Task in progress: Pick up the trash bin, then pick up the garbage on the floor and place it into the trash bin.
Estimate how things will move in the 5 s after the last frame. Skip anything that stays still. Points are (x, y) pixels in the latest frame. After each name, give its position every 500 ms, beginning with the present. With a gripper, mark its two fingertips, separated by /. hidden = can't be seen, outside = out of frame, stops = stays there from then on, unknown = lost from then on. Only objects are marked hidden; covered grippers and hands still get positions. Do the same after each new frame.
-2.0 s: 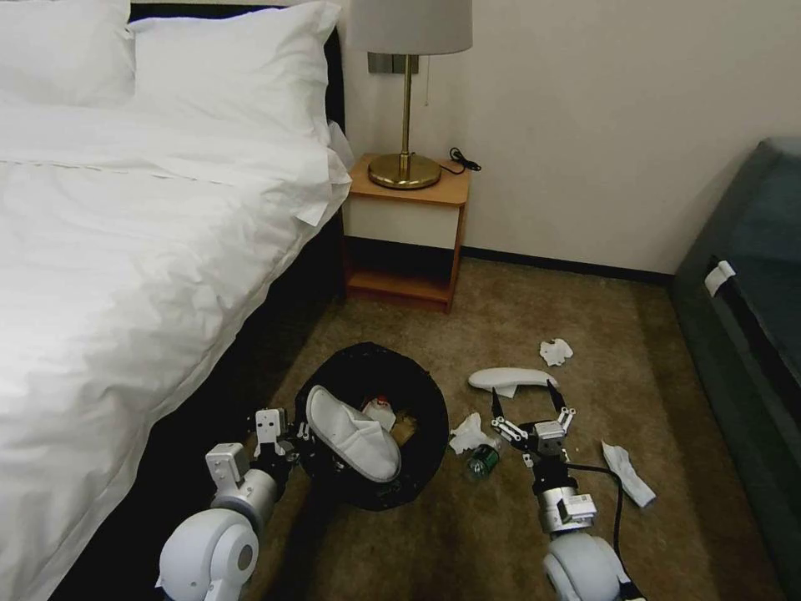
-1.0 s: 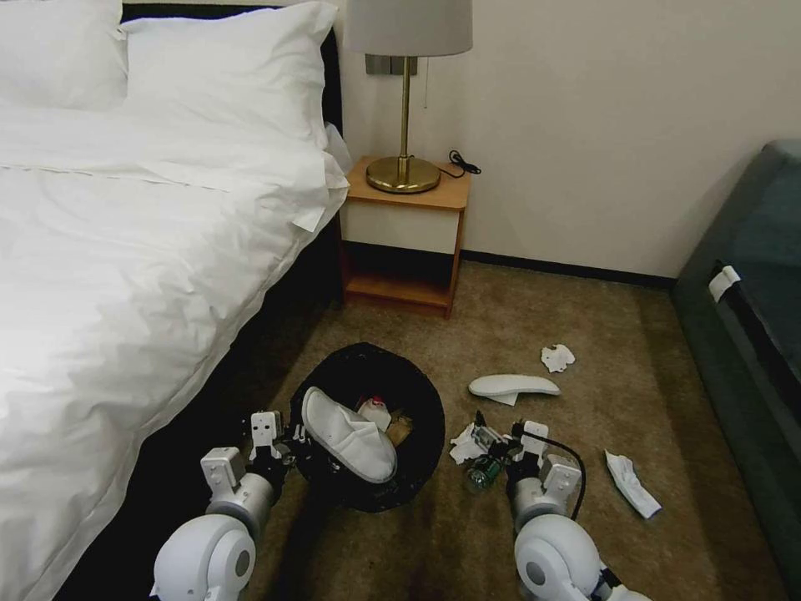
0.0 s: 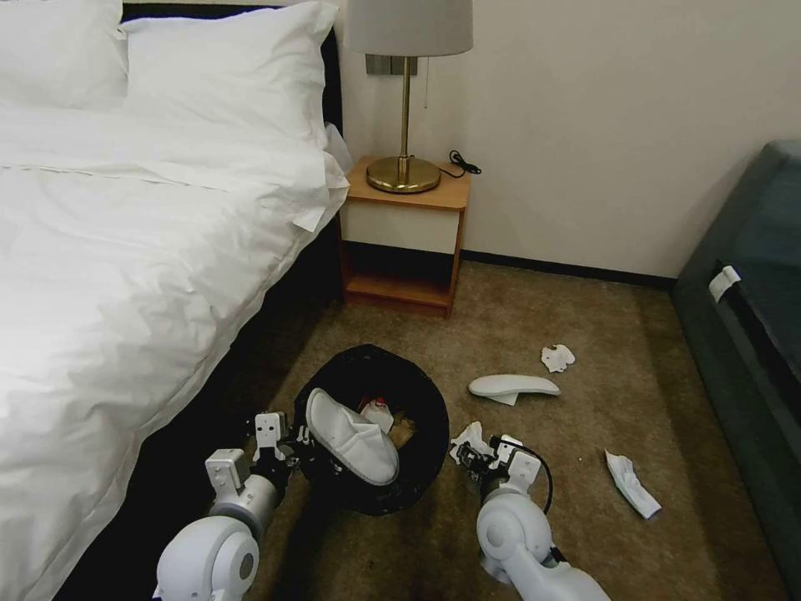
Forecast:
trash bin with black liner: (372, 429) (374, 432) (373, 431) (373, 431) (371, 430) (371, 430) (372, 431) (375, 436) (387, 449) (402, 453) (402, 456)
white slipper: (353, 437) (355, 439) (354, 438) (354, 438) (352, 437) (352, 438) (353, 439) (356, 444) (371, 460) (390, 464) (395, 460)
plastic bottle with green label: (489, 465) (489, 465) (489, 465) (489, 465) (489, 465) (490, 463) (496, 461) (504, 446) (514, 391) (488, 362) (456, 357)
robot's left gripper: (313, 414)/(315, 414) (315, 415)/(317, 415) (315, 415)/(316, 414) (315, 415)/(317, 415) (314, 414)/(315, 414) (313, 414)/(314, 414) (314, 414)/(315, 414) (314, 419)/(315, 419) (331, 438)/(332, 438) (355, 444)/(356, 444) (364, 449)/(364, 449)
robot's right gripper: (511, 465)/(467, 443) (512, 458)/(469, 439) (522, 461)/(480, 443) (515, 461)/(474, 444) (521, 469)/(481, 452) (513, 480)/(473, 464) (506, 477)/(483, 467) (505, 468)/(496, 465) (517, 402)/(507, 401) (487, 364)/(475, 366) (455, 369)/(443, 372)

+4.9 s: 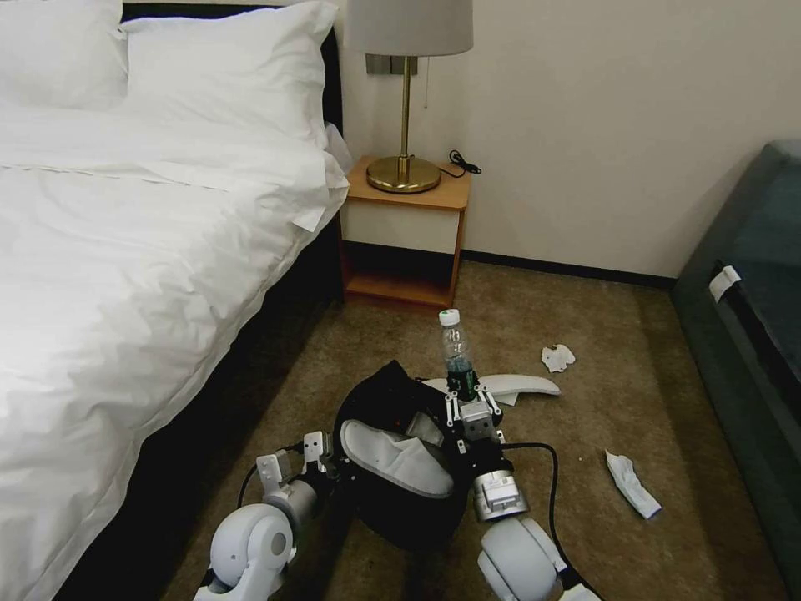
white slipper: (396, 460) (394, 461) (398, 461) (393, 470) (390, 471) stops
plastic bottle with green label: (458, 356) (450, 363) (452, 357) (469, 336) (469, 332) (458, 324) (416, 356) (378, 401) (380, 399) (389, 396) (384, 475)
robot's left gripper: (362, 446)/(362, 446) (362, 450)/(363, 450) (360, 452)/(360, 452) (352, 451)/(352, 451) (349, 452)/(349, 452) stops
robot's right gripper: (464, 363)/(451, 366) (447, 376)/(434, 380) (449, 372)/(436, 375) (472, 345)/(461, 348) (472, 341)/(460, 343) (463, 334)/(450, 337) (419, 367)/(406, 373) (386, 407)/(373, 414) (389, 404)/(377, 411) (400, 399)/(382, 408) (419, 393)/(370, 417)

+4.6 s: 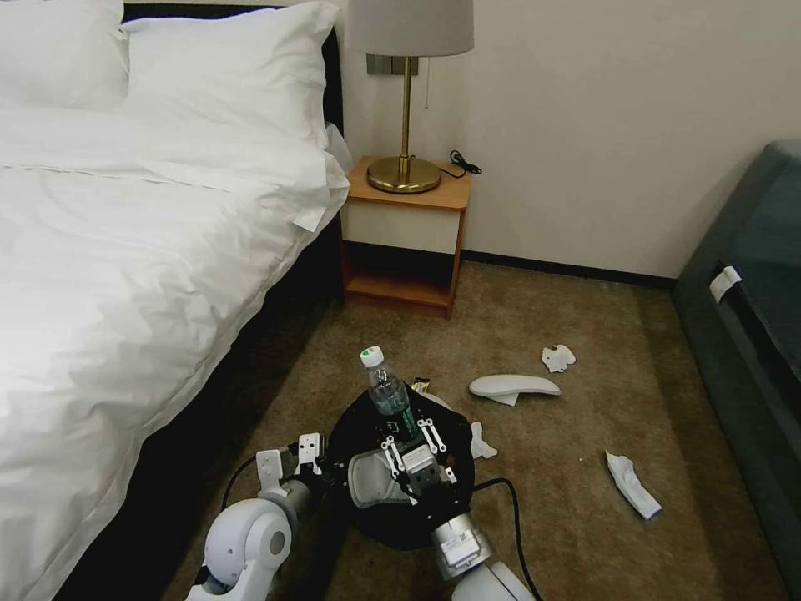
trash bin with black liner: (400, 465) (398, 462) (398, 462) (391, 460) (368, 441) (350, 426) (352, 420) (354, 414) (357, 415) (360, 421) (362, 427)
white slipper: (393, 477) (390, 477) (390, 478) (384, 476) (360, 459) (341, 445) (342, 443) (343, 440) (345, 443) (347, 449) (350, 456)
plastic bottle with green label: (390, 396) (387, 477) (400, 486) hidden hidden hidden hidden hidden hidden hidden hidden
robot's left gripper: (350, 455)/(350, 455) (347, 456)/(347, 456) (348, 456)/(348, 456) (345, 459)/(345, 459) (330, 464)/(330, 464) (287, 413)/(287, 413) (282, 400)/(282, 400) (292, 407)/(292, 407) (303, 412)/(304, 412) (312, 423)/(312, 423) (309, 424)/(310, 424)
robot's right gripper: (402, 398)/(380, 409) (421, 393)/(368, 419) (425, 392)/(369, 420) (438, 370)/(380, 396) (489, 320)/(421, 343) (581, 345)/(516, 340) (575, 380)/(518, 368) (545, 402)/(492, 399) (509, 420)/(464, 419) (507, 415)/(464, 415) (488, 414)/(448, 416)

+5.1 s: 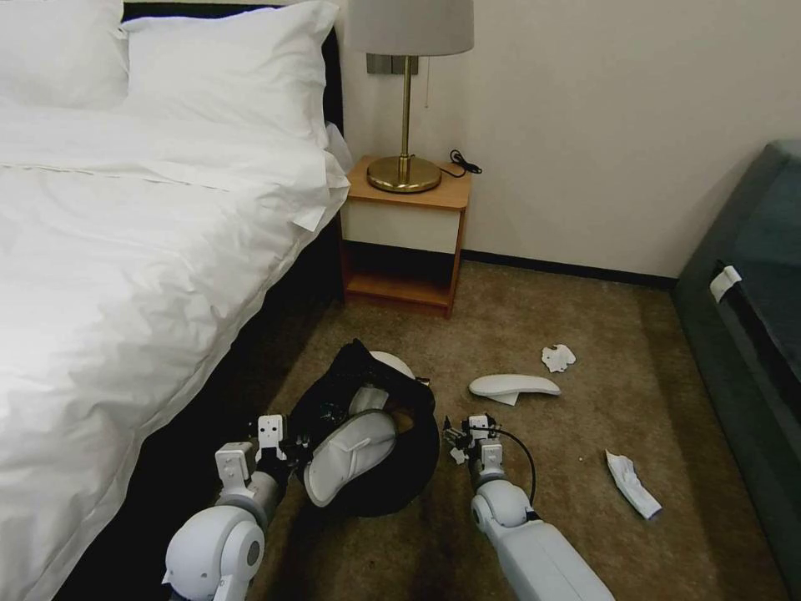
robot's right gripper: (486, 416)/(447, 418) (491, 425)/(452, 428) (491, 430)/(452, 433) (490, 441)/(452, 444) (484, 441)/(460, 443) (475, 441)/(472, 441) (474, 441)/(473, 441) (475, 437)/(474, 437) (485, 437)/(463, 440) (493, 445)/(455, 449) (492, 446)/(454, 450)

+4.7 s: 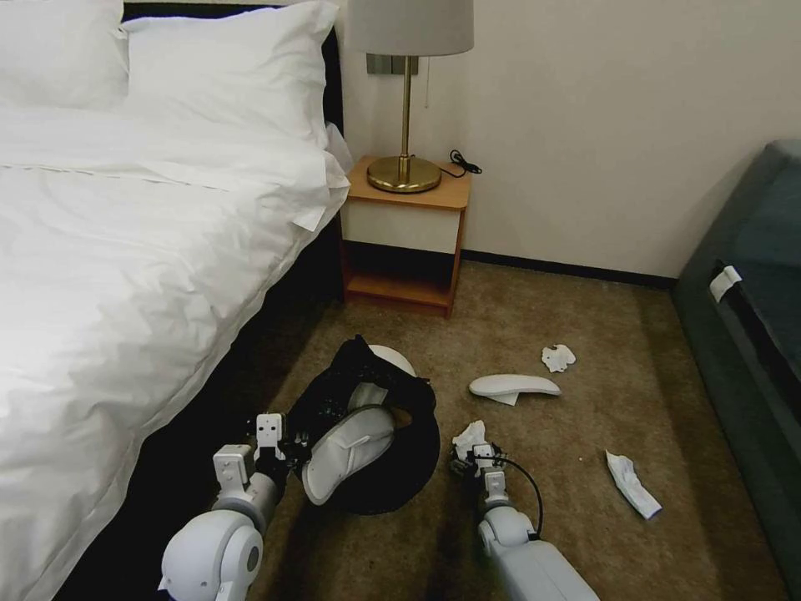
trash bin with black liner: (363, 426) (363, 426) (363, 426) (364, 427) (365, 428) (364, 454) (362, 473) (346, 462) (342, 442) (354, 423) (364, 424)
white slipper: (348, 453) (348, 453) (348, 454) (349, 455) (350, 457) (350, 481) (347, 497) (331, 484) (329, 465) (343, 446) (353, 447)
crumpled white tissue: (472, 442) (470, 441) (471, 441) (475, 441) (479, 442) (484, 414) (473, 372) (443, 351) (416, 347) (393, 369) (367, 383)
robot's left gripper: (308, 418)/(308, 418) (308, 419)/(308, 419) (308, 418)/(309, 418) (309, 419)/(309, 419) (309, 421)/(310, 421) (312, 446)/(312, 446) (312, 460)/(312, 460) (291, 452)/(292, 452) (294, 418)/(294, 418) (309, 413)/(309, 413) (320, 418)/(320, 418)
robot's right gripper: (493, 445)/(455, 449) (490, 448)/(452, 452) (480, 447)/(460, 449) (473, 448)/(472, 448) (474, 446)/(473, 447) (479, 414)/(479, 414) (468, 381)/(468, 381) (436, 353)/(436, 353) (413, 351)/(412, 351) (392, 381)/(392, 381) (364, 395)/(364, 395)

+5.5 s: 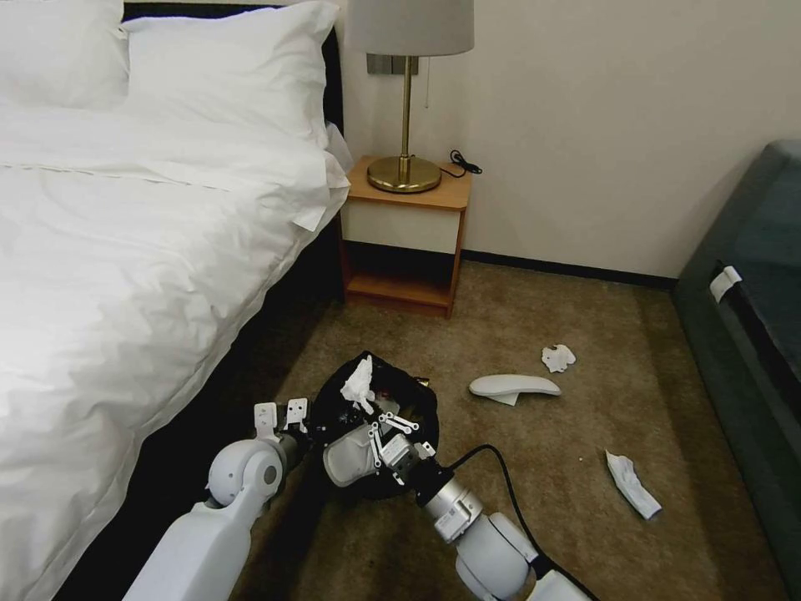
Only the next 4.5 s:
white slipper: (364, 453) (356, 458) (350, 460) stops
crumpled white tissue: (359, 384) (360, 387) (364, 396) (369, 411) (370, 421) stops
robot's right gripper: (357, 397)/(357, 397) (360, 399)/(360, 399) (368, 393)/(348, 412) (383, 382)/(340, 422) stops

